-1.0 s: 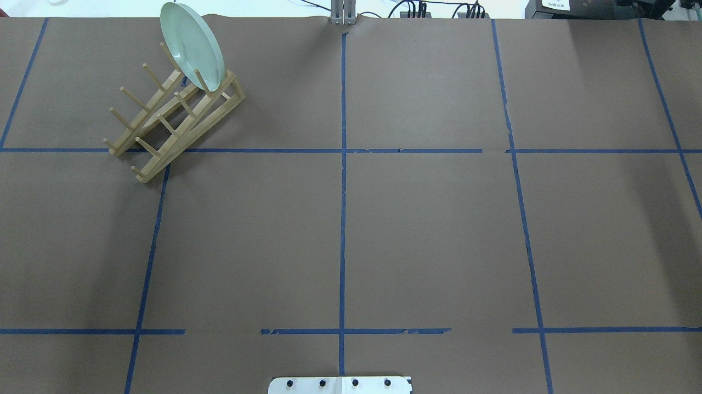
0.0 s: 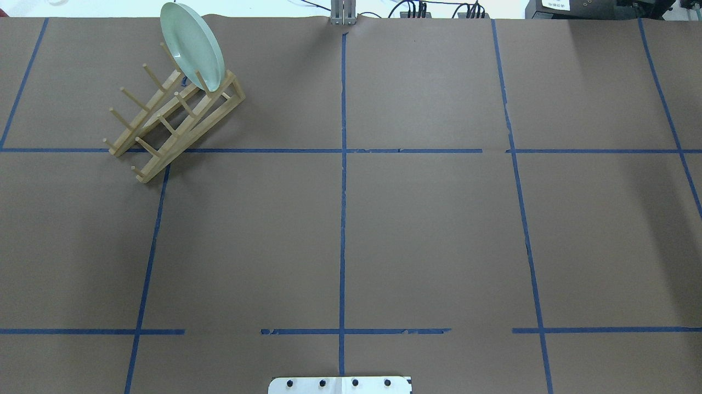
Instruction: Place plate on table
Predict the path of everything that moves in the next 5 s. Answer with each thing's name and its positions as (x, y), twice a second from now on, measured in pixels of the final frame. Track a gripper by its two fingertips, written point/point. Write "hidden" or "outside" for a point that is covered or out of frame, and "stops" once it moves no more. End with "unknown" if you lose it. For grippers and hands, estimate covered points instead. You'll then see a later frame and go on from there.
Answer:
pale green plate: (192, 46) (192, 46) (192, 46) (192, 46) (192, 46) (192, 46) (191, 44) (190, 42) (167, 15) (149, 6) (153, 44)
robot's left gripper: outside outside outside (62, 27)/outside (133, 32)/outside (166, 30)/outside (185, 34)/(200, 2) (192, 13)/(192, 11) outside outside outside

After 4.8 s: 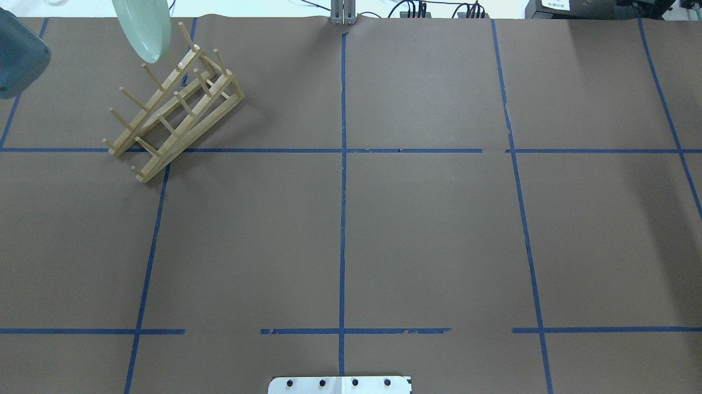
pale green plate: (140, 8) (173, 105) (197, 180) (205, 210) (208, 229) stops
robot's left gripper: outside (223, 84)/(226, 83) (246, 185)/(248, 185) (243, 223)/(247, 224) (228, 224)/(262, 233) (189, 144)/(238, 157) (88, 48)/(139, 69) outside/(17, 55) outside outside outside

